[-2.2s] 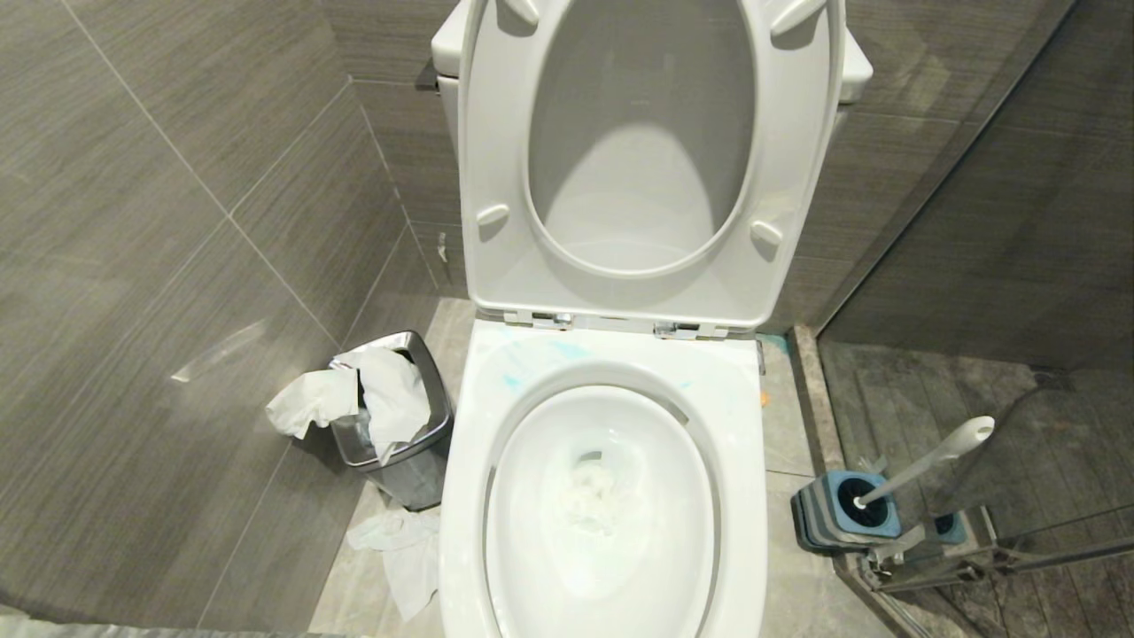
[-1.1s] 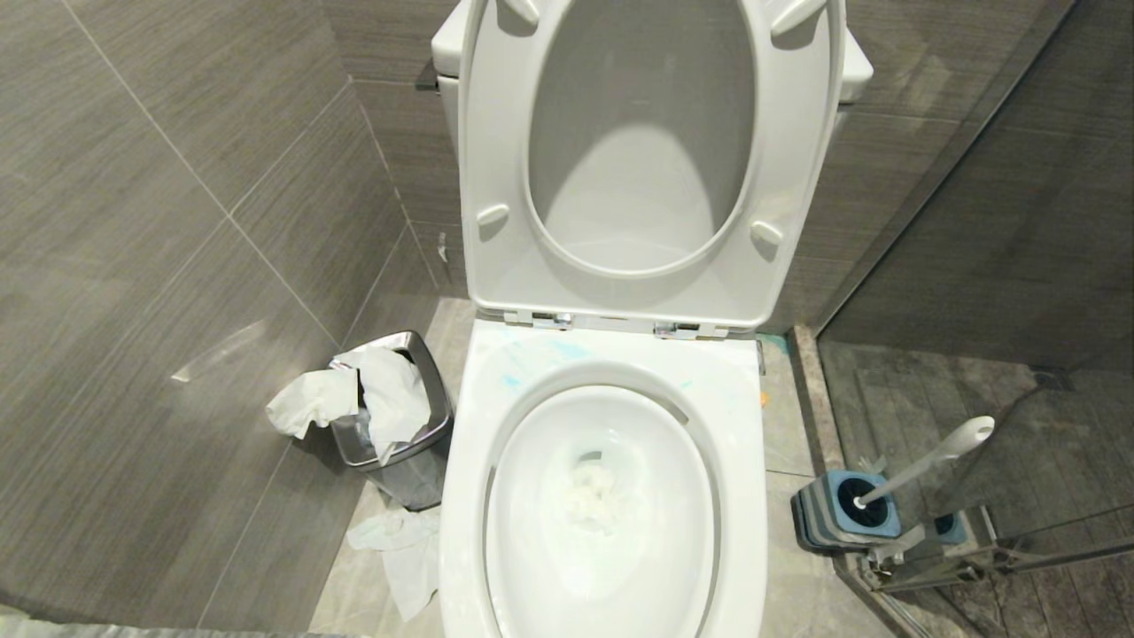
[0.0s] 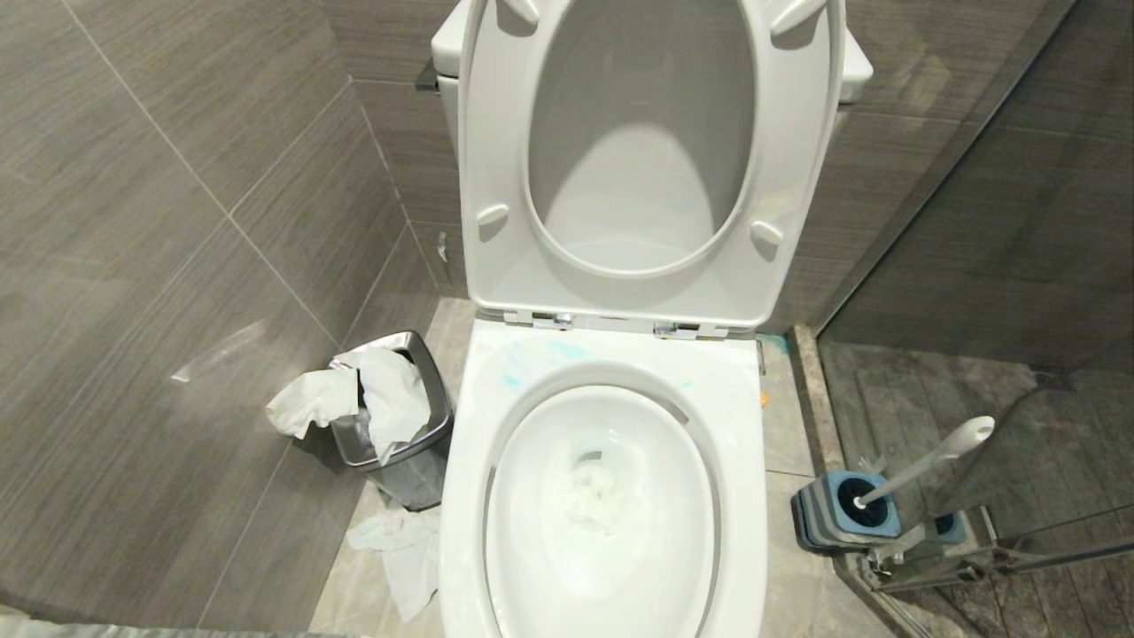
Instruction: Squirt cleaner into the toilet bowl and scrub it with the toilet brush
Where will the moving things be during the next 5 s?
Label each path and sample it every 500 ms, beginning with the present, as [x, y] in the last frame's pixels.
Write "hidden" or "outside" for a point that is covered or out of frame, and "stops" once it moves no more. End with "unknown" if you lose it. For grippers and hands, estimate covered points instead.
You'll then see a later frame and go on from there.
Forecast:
robot's right gripper: outside outside outside outside outside outside outside outside outside outside [1018, 443]

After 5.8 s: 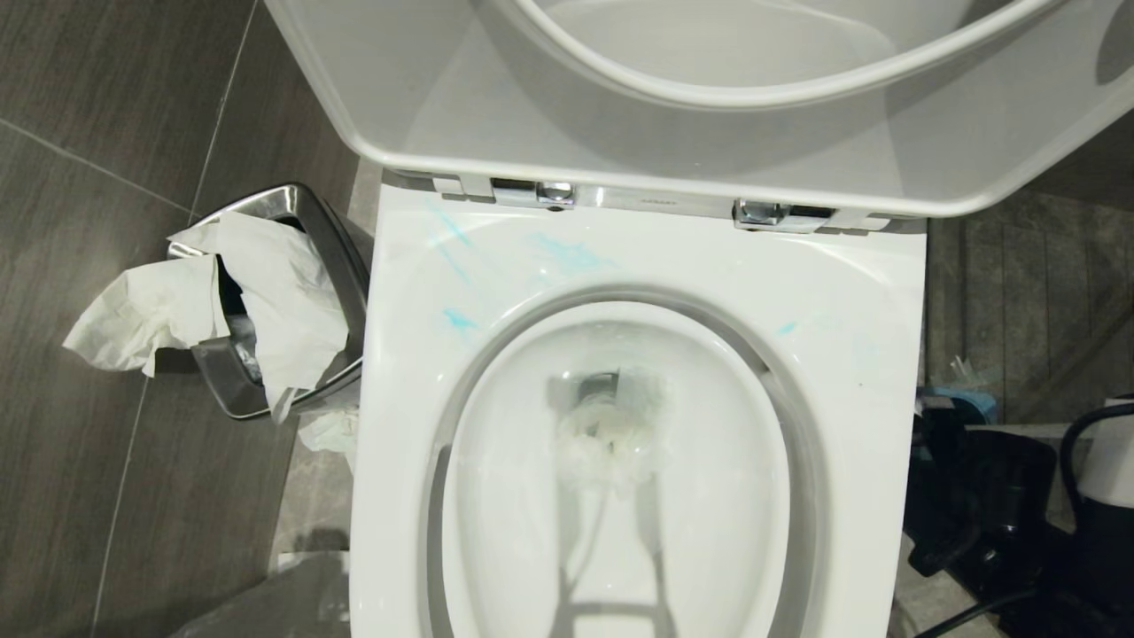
robot's right gripper: [860, 447] [811, 436] [795, 404] [791, 361] [796, 330] [798, 318] [794, 304] [795, 285] [802, 272] stops

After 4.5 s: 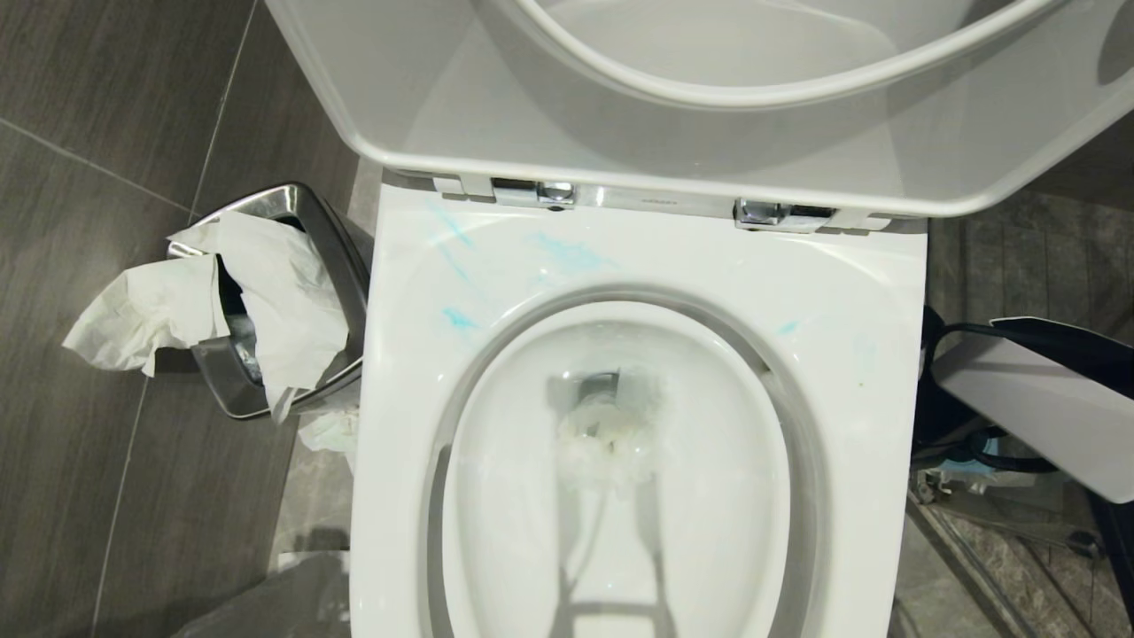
white cleaner bottle with orange cap: hidden hidden hidden hidden hidden hidden hidden hidden hidden [939, 284] [971, 253]
robot's right gripper: [803, 260] [804, 268] [811, 257] [808, 245] [805, 240] [805, 236] [815, 226] [840, 231] [882, 227] [956, 191] [1034, 180]

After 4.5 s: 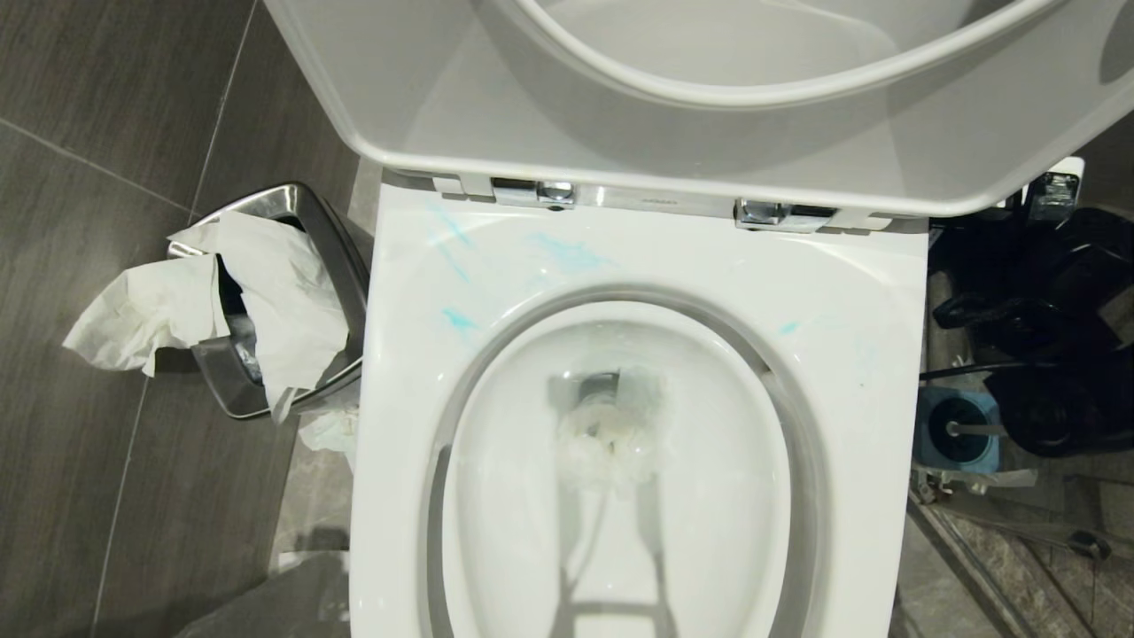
white cleaner bottle with orange cap: [939, 284] [974, 250] [1017, 267] [1064, 308] [1111, 349] [1120, 361] [1118, 362] [1115, 357] [1111, 360] [1109, 366] [1087, 354]
robot's right gripper: [961, 189] [1041, 179] outside outside stops

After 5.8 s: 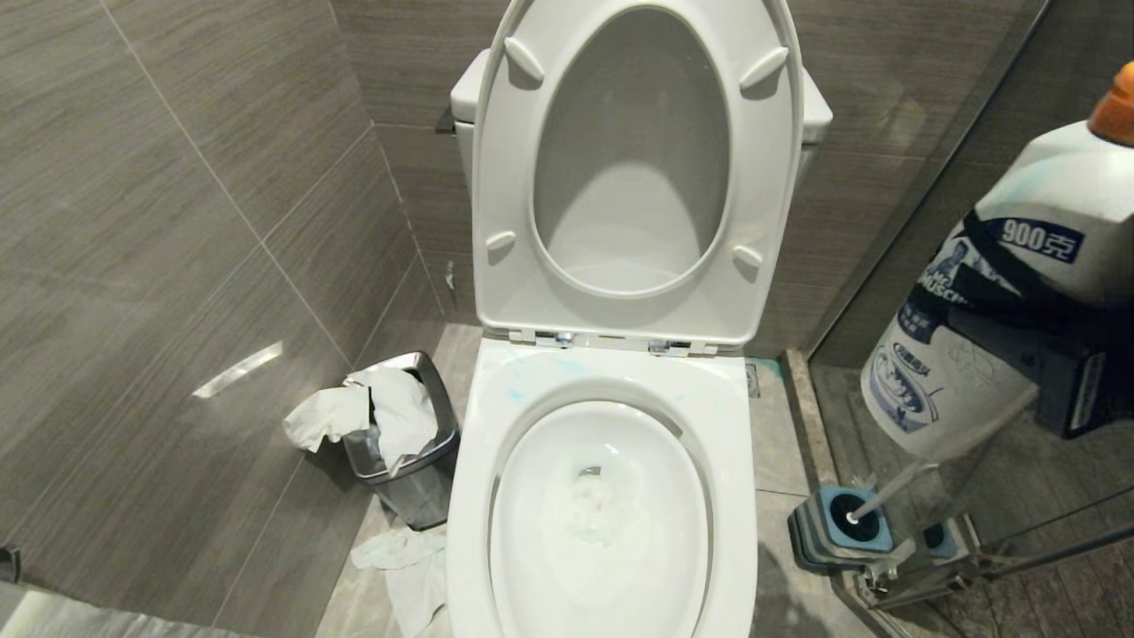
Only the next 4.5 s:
white cleaner bottle with orange cap: [1003, 284] [916, 312] [838, 339] [817, 355] [804, 347] [793, 335] [776, 327] [752, 323] [729, 319] [699, 313]
robot's right gripper: [1031, 283] [907, 308] [846, 312] [822, 321] [811, 321] [783, 324] [750, 297] [732, 293] [719, 301] [684, 304]

